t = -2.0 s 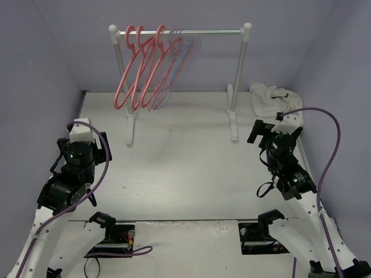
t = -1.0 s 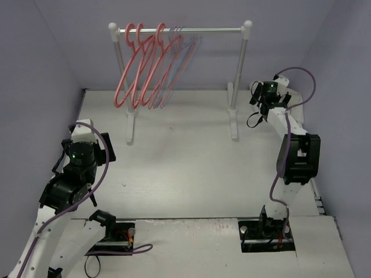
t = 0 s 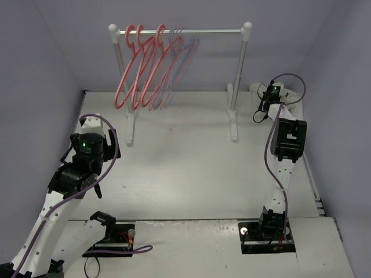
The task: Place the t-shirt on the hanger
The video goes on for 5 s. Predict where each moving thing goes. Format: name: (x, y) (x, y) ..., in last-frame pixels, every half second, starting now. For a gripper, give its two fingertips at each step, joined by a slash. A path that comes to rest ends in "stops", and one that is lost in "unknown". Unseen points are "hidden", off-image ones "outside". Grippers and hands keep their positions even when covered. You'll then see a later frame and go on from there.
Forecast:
white t-shirt: (276, 103) (270, 94) (231, 87) (186, 147) (187, 159) (185, 160) (183, 161) (181, 162) (179, 163) stops
robot's left gripper: (92, 147)/(113, 144) (90, 136)/(112, 134) (92, 134)/(113, 133) (107, 140)/(126, 142) (142, 152)/(157, 156) (162, 146)/(174, 151) (170, 153)/(172, 154) (164, 158)/(164, 158) (157, 162)/(157, 162) (151, 157)/(162, 160) (167, 147)/(176, 152)
robot's right gripper: (263, 109)/(264, 109) (281, 61)/(283, 61) (240, 49)/(241, 49) (198, 134)/(202, 131) (210, 148)/(222, 143) (210, 151)/(220, 146) (209, 154)/(219, 149) (205, 149)/(212, 145) (201, 156)/(207, 153) (202, 156)/(202, 156) (201, 154)/(201, 154)

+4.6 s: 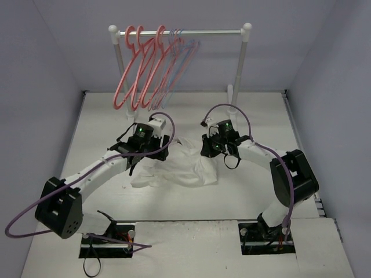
white t-shirt: (179, 164) (178, 164) (178, 164) (177, 150) (171, 131) (161, 154) (157, 159) stops
robot's left gripper: (155, 149)/(167, 153) (166, 148)/(175, 153) (170, 153)/(173, 155) (168, 135)/(168, 135) (153, 92)/(153, 92) (148, 159)/(148, 159) (133, 176)/(133, 176) (130, 176)/(130, 176) (128, 176)/(128, 176) stops
robot's right gripper: (202, 154)/(202, 154) (201, 155)/(201, 155) (201, 155)/(201, 155) (202, 144)/(202, 144) (210, 91)/(213, 88) (191, 151)/(193, 149) (170, 145)/(174, 141) (161, 144)/(166, 139) (154, 149)/(159, 139) (148, 150)/(152, 137) (147, 151)/(149, 138)

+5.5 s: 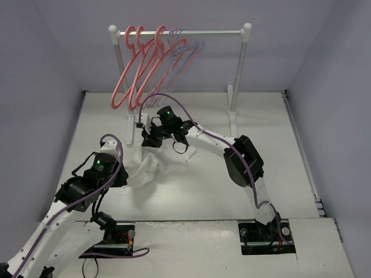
white t-shirt: (154, 161) (148, 136) (174, 138) (178, 153) (179, 163) stops
blue wire hanger: (181, 67) (181, 67) (181, 67) (181, 67) (181, 67) (181, 67) (182, 67) (184, 67) (186, 67) (190, 68) (206, 69)
robot's left gripper: (127, 174)/(127, 174) (111, 99)/(111, 99) (138, 118)/(138, 118) (153, 171)/(153, 171) (158, 181)/(159, 181) (133, 164)/(150, 164) (127, 166)/(144, 165) (128, 168)/(144, 166) stops
robot's right gripper: (143, 144)/(143, 144) (169, 78)/(169, 78) (192, 125)/(192, 125) (199, 172)/(202, 169) (193, 140)/(198, 137) (172, 89)/(182, 88) (164, 77)/(173, 77) (171, 80)/(173, 80) (179, 77)/(179, 77) (184, 78)/(184, 78) (212, 78)/(213, 78)

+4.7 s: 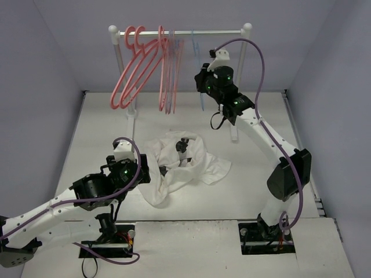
white t-shirt: (179, 165) (179, 165) (179, 165) (179, 165) (179, 165) (179, 165) (179, 165) (182, 159) stops
blue wire hanger: (198, 69) (212, 69) (212, 69) (210, 67) (220, 66) (227, 108) (230, 124) (230, 128) (229, 129) (228, 130) (226, 131)
robot's left gripper: (129, 168)/(146, 167) (131, 168)/(148, 168) (132, 168)/(149, 168) (132, 168)/(149, 168) (133, 166)/(150, 167) (148, 165)/(165, 166) (156, 181)/(168, 180) (161, 160)/(161, 160) (159, 168)/(170, 175) (139, 170)/(147, 170) (141, 182)/(149, 182)
robot's right gripper: (197, 77)/(197, 77) (213, 83)/(214, 83) (216, 83)/(219, 83) (214, 80)/(214, 80) (220, 73)/(220, 73) (232, 115)/(232, 115) (236, 134)/(236, 134) (236, 136)/(236, 136) (236, 136)/(236, 136) (233, 137)/(233, 137) (231, 138)/(231, 138)

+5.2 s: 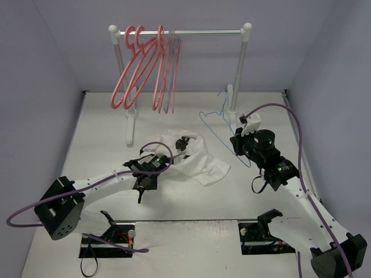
white t-shirt: (183, 158) (183, 158) (183, 157) (182, 156) (178, 156) (177, 156) (170, 154) (135, 136) (137, 154) (137, 152) (147, 134)
blue wire hanger: (225, 131) (225, 133) (219, 134) (202, 138) (193, 151) (187, 148) (181, 136) (169, 103) (176, 124) (174, 120) (167, 104)
robot's left gripper: (142, 185)/(150, 185) (142, 186)/(148, 186) (144, 180)/(144, 180) (131, 148)/(131, 148) (131, 142)/(131, 142) (139, 143)/(139, 143) (141, 118)/(141, 118) (112, 91)/(112, 91) (134, 117)/(134, 117) (140, 111)/(140, 111) (154, 96)/(154, 96)
robot's right gripper: (231, 138)/(231, 138) (231, 140)/(231, 140) (227, 142)/(227, 142) (216, 148)/(216, 148) (212, 155)/(212, 155) (204, 154)/(204, 154) (198, 131)/(198, 131) (197, 111)/(197, 111) (199, 128)/(199, 128) (196, 127)/(196, 127) (181, 110)/(181, 110)

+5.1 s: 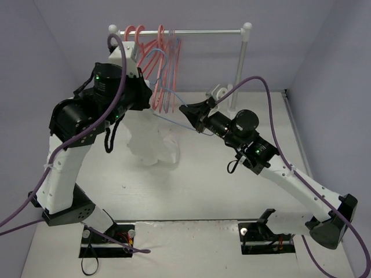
white t-shirt: (148, 132) (146, 138) (149, 134) (151, 130) (153, 131) (155, 136) (153, 134) (149, 131) (143, 135) (137, 139) (136, 149)
blue wire hanger: (166, 102) (165, 120) (167, 111) (169, 103) (168, 103) (166, 111) (165, 111) (163, 112) (157, 120) (155, 127) (152, 132)
robot's left gripper: (151, 92)/(151, 92) (153, 97)/(153, 97) (147, 102)/(147, 102) (166, 87)/(166, 87) (162, 83)/(162, 83) (163, 91)/(163, 91) (157, 87)/(163, 88) (132, 82)/(147, 90) (136, 95)/(143, 111) (145, 114)/(145, 115) (143, 127)/(143, 127)
robot's right gripper: (180, 107)/(180, 107) (181, 128)/(181, 128) (199, 123)/(199, 123) (190, 114)/(190, 114) (184, 114)/(184, 114) (183, 122)/(183, 122) (182, 122)/(182, 122) (182, 122)/(182, 122) (178, 128)/(178, 128) (176, 133)/(176, 133) (178, 130)/(179, 129)

